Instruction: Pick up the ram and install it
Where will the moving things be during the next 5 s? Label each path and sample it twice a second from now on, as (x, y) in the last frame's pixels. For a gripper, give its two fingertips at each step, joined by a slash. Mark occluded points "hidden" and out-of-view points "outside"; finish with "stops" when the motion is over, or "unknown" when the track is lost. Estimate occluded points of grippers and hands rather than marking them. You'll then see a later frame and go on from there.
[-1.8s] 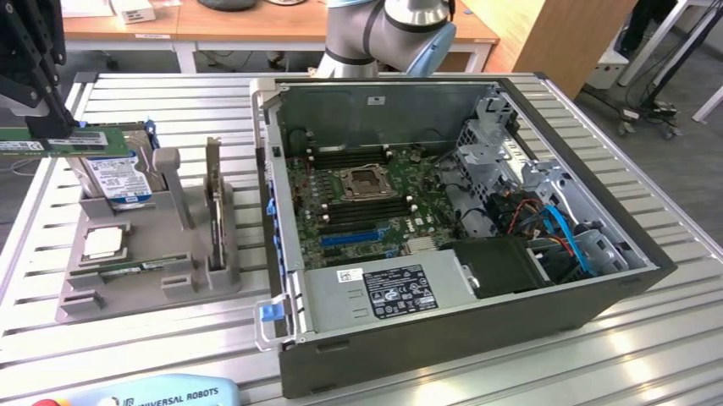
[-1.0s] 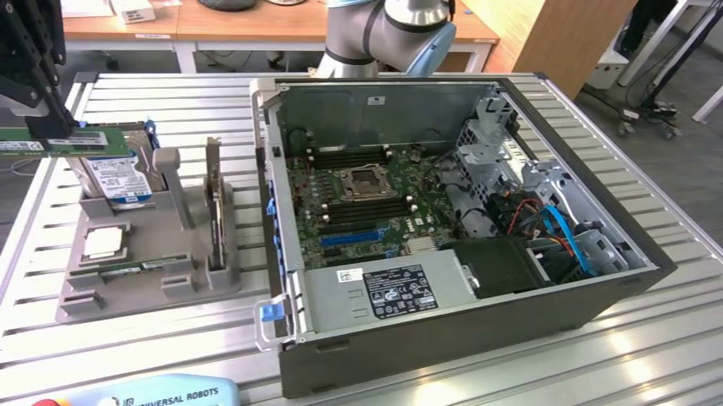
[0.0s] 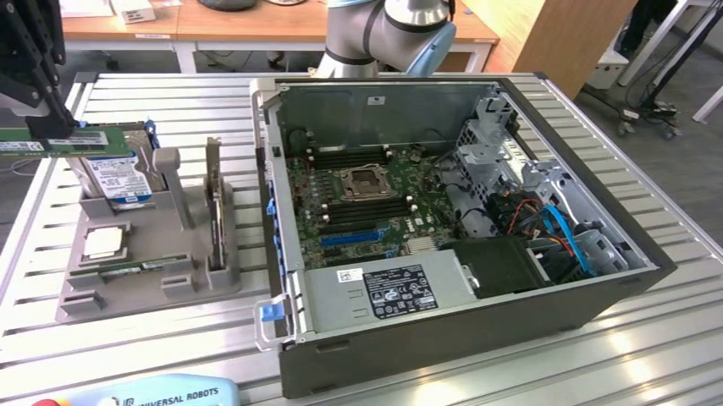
green RAM stick: (32, 142) (32, 143) (34, 144) (35, 144) (36, 144) (37, 144) (41, 144) (50, 144) (63, 144) (78, 144) (97, 143)
gripper: (57, 130)/(57, 132) (58, 131)/(58, 132) (60, 131)/(60, 132) (62, 131)/(61, 133) (62, 131)/(62, 133) (62, 131)/(62, 133) (66, 132)/(66, 133) (76, 131)/(75, 133) (89, 131)/(89, 132) (107, 130)/(107, 132) (128, 130)/(127, 131)

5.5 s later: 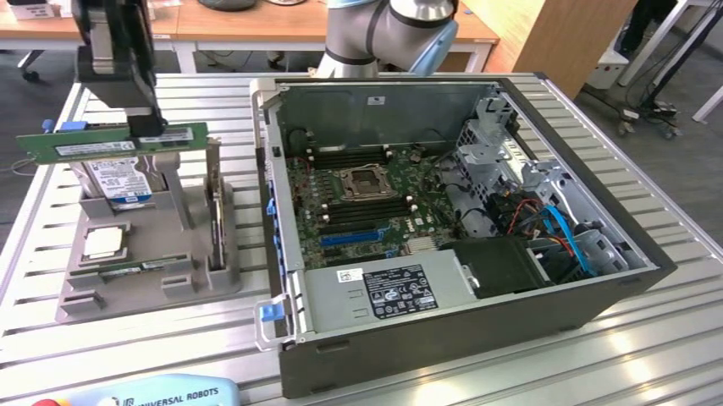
green RAM stick: (115, 142) (135, 141) (155, 141) (175, 140) (194, 140) (214, 139) (234, 139) (242, 138) (251, 137) (260, 137) (269, 136)
gripper: (148, 129)/(148, 131) (166, 129)/(166, 130) (186, 128)/(186, 129) (207, 127)/(207, 129) (226, 127)/(226, 128) (245, 126)/(245, 127) (261, 126)/(261, 127) (269, 126)/(269, 127) (277, 126)/(277, 127) (286, 125)/(286, 127) (295, 125)/(295, 126)

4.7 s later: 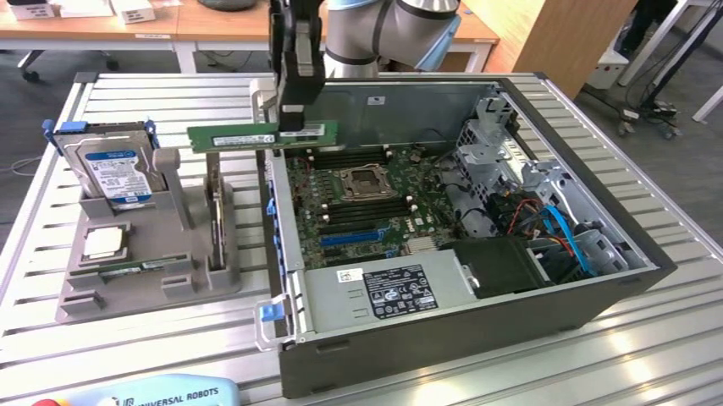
green RAM stick: (263, 136) (273, 135) (283, 134) (286, 134) (291, 134) (300, 133) (317, 132) (336, 132) (355, 131) (376, 130) (395, 129)
gripper: (290, 125)/(290, 126) (299, 124)/(299, 126) (308, 124)/(309, 125) (313, 123)/(314, 124) (314, 123)/(314, 124) (324, 123)/(324, 124) (339, 122)/(339, 123) (357, 121)/(357, 122) (378, 120)/(379, 121) (398, 120)/(399, 121) (418, 119)/(419, 120)

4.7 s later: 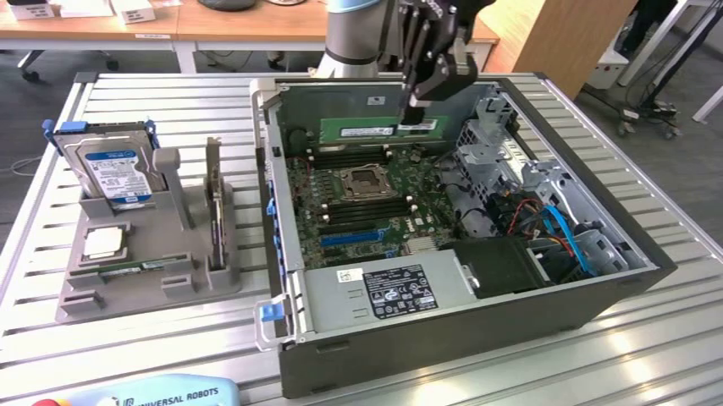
green RAM stick: (384, 130) (402, 129) (412, 129) (412, 128) (411, 125) (409, 120) (404, 114) (398, 107) (394, 101) (392, 96) (390, 93)
gripper: (407, 119)/(407, 120) (425, 118)/(426, 119) (437, 118)/(438, 119) (437, 118)/(437, 119) (435, 116)/(436, 117) (432, 111)/(433, 113) (427, 104)/(427, 105) (421, 97)/(422, 98) (417, 91)/(417, 92) (413, 86)/(413, 86) (411, 83)/(411, 84)

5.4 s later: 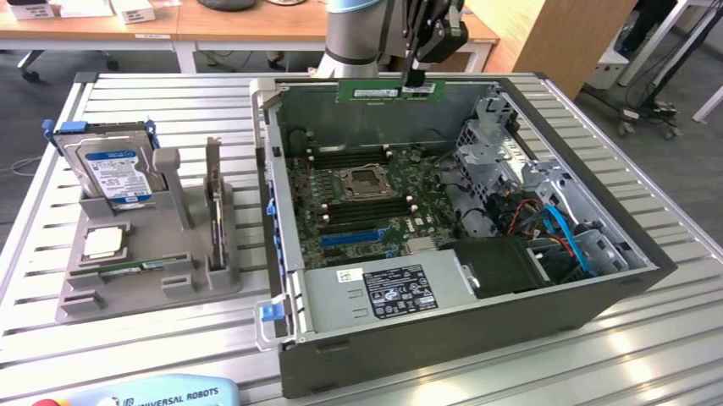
green RAM stick: (390, 91) (390, 92) (389, 94) (389, 97) (387, 100) (386, 102) (386, 104) (386, 106) stops
gripper: (410, 82)/(411, 83) (410, 83)/(411, 84) (410, 85)/(410, 86) (409, 88)/(409, 89) (408, 91)/(408, 92) (408, 93)/(408, 94) (407, 95)/(407, 96) (407, 97)/(407, 98) stops

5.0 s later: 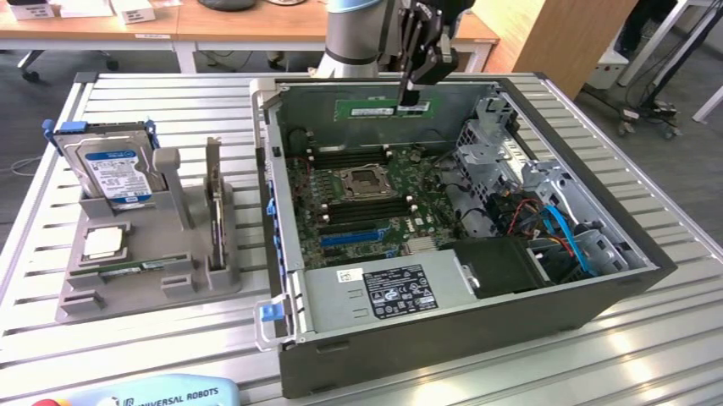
green RAM stick: (385, 111) (384, 115) (384, 118) (383, 122) (383, 123) (382, 124) (382, 125) (381, 128) (380, 132) (379, 136) (378, 140)
gripper: (405, 101)/(406, 102) (404, 106)/(405, 107) (403, 110)/(404, 111) (402, 113)/(403, 114) (402, 113)/(403, 114) (402, 114)/(403, 114) (402, 116)/(402, 117) (401, 119)/(401, 120) (399, 125)/(400, 125) (398, 129)/(399, 130) (397, 132)/(398, 133)

